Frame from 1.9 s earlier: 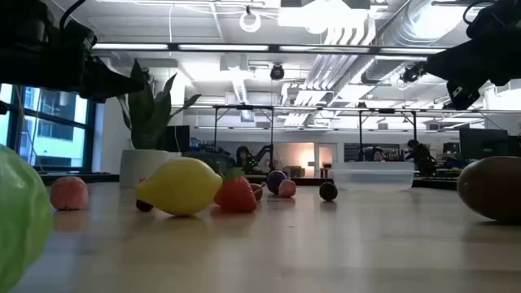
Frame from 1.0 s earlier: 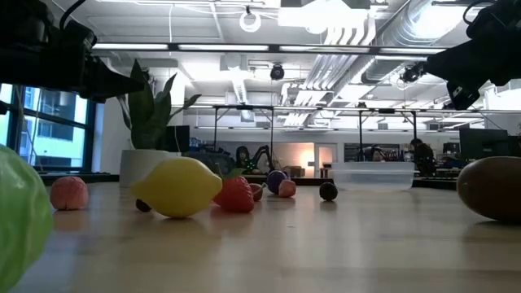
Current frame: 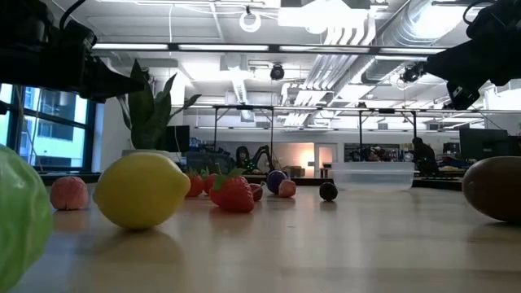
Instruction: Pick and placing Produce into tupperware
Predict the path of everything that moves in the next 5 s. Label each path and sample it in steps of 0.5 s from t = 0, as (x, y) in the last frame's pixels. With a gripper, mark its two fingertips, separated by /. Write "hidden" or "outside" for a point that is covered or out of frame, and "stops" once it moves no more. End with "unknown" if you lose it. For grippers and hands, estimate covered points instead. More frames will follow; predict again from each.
yellow lemon: (142, 191) (159, 190) (178, 188) (182, 187) (182, 188) (169, 190) (156, 190) (161, 190) (171, 189) (181, 188) (182, 187)
robot's left gripper: (144, 77)/(144, 77) (144, 77)/(144, 77) (144, 77)/(144, 77) (144, 77)/(144, 77) (144, 77)/(144, 77) (144, 77)/(144, 77) (144, 77)/(144, 77) (144, 77)/(144, 77) (144, 77)/(144, 77) (145, 74)/(145, 74) (145, 65)/(145, 65)
robot's right gripper: (429, 62)/(425, 67) (429, 62)/(425, 67) (429, 62)/(425, 67) (429, 62)/(425, 67) (429, 62)/(425, 67) (429, 62)/(425, 67) (429, 62)/(425, 67) (429, 62)/(425, 67) (429, 62)/(425, 67) (416, 45)/(416, 51) (434, 16)/(433, 22)

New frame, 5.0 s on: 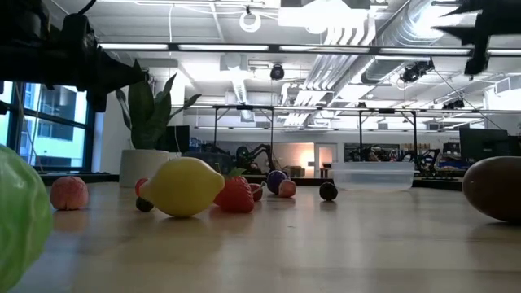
clear plastic tupperware: (373, 176) (373, 176) (373, 176) (373, 176) (369, 176) (354, 176) (332, 175) (291, 175) stops
yellow lemon: (182, 187) (176, 188) (170, 189) (158, 190) (153, 190) (155, 190) (153, 190) (149, 190) (159, 190) (175, 189) (178, 188)
small pink fruit: (287, 189) (287, 189) (287, 189) (287, 189) (287, 189) (287, 189) (287, 189) hidden hidden (255, 189) (255, 189)
robot's left gripper: (145, 65)/(145, 65) (143, 45)/(143, 45) (143, 37)/(143, 36) stops
robot's right gripper: (434, 16)/(433, 22) outside (379, 92)/(382, 93) (359, 154)/(363, 155) (350, 178)/(354, 178) (322, 169)/(327, 172) (285, 170)/(290, 172) (245, 166)/(249, 168) (268, 171)/(272, 171) (313, 87)/(316, 88) (355, 33)/(355, 39)

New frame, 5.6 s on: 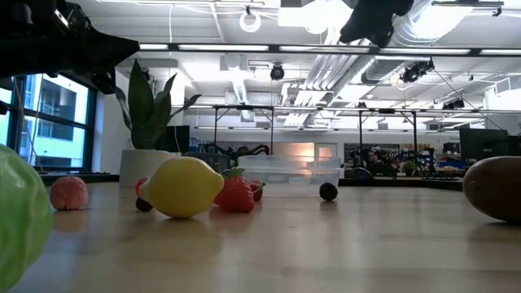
brown kiwi: (507, 190) (507, 190) (507, 190) (511, 190) (517, 190) (507, 183) (457, 151) (313, 79) (274, 123) (277, 165) (279, 173)
yellow lemon: (182, 188) (177, 188) (173, 189) (160, 190) (159, 190) (164, 190) stops
robot's right gripper: (343, 34)/(343, 39) (462, 39)/(450, 53) outside/(497, 117) outside/(496, 157) outside/(504, 204) outside/(499, 205) (489, 169)/(451, 172) (284, 61)/(288, 74) (264, 132)/(270, 137) (269, 170)/(275, 172) (269, 172)/(275, 174)

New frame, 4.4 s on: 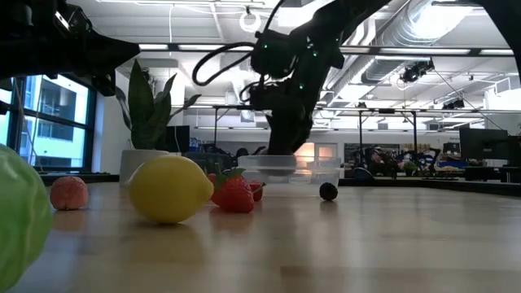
brown kiwi: (277, 163) (278, 173) stops
robot's right gripper: (269, 165)/(275, 168) (270, 172)/(276, 174) (280, 133)/(289, 141) (311, 115)/(331, 128) (330, 189)/(351, 189) (320, 199)/(342, 198) (315, 200)/(332, 199) (319, 203)/(329, 202) (321, 187)/(328, 189) (298, 101)/(304, 107) (308, 141)/(312, 143)

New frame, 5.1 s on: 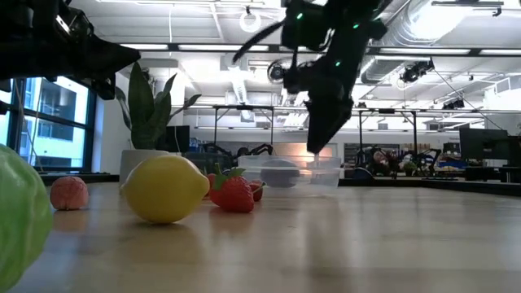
red strawberry: (234, 193) (234, 193) (234, 193) (234, 193) (234, 193) (234, 193) (232, 193) (230, 194) (242, 152) (254, 110) (282, 78)
robot's right gripper: (310, 153)/(313, 154) (309, 176)/(312, 177) (306, 170)/(312, 171) (274, 85)/(280, 96) (255, 175)/(266, 175) (234, 180)/(250, 184) (220, 191)/(236, 194) (218, 194)/(233, 197) (220, 194)/(231, 196) (222, 156)/(232, 160) (276, 82)/(282, 87)

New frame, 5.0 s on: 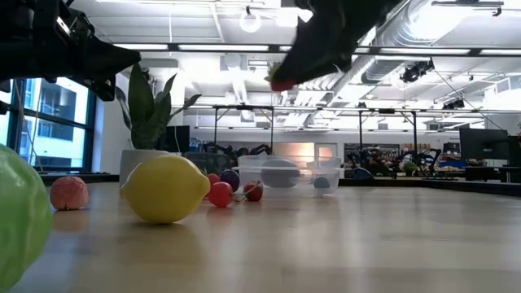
red strawberry: (282, 78) (297, 141) (300, 170) (299, 178) stops
red cherry: (221, 195) (221, 195) (221, 195) (221, 195) (221, 195) (221, 195) (221, 195) (221, 195) (220, 195) (219, 193) (233, 134)
robot's right gripper: (276, 82)/(282, 87) (291, 149)/(294, 152) (294, 175)/(297, 176) (293, 173)/(297, 174) (262, 101)/(268, 106) (208, 159)/(217, 160) (212, 191)/(221, 188) (215, 195)/(222, 192) (216, 203)/(223, 200) (214, 199)/(219, 197) (216, 144)/(220, 144)

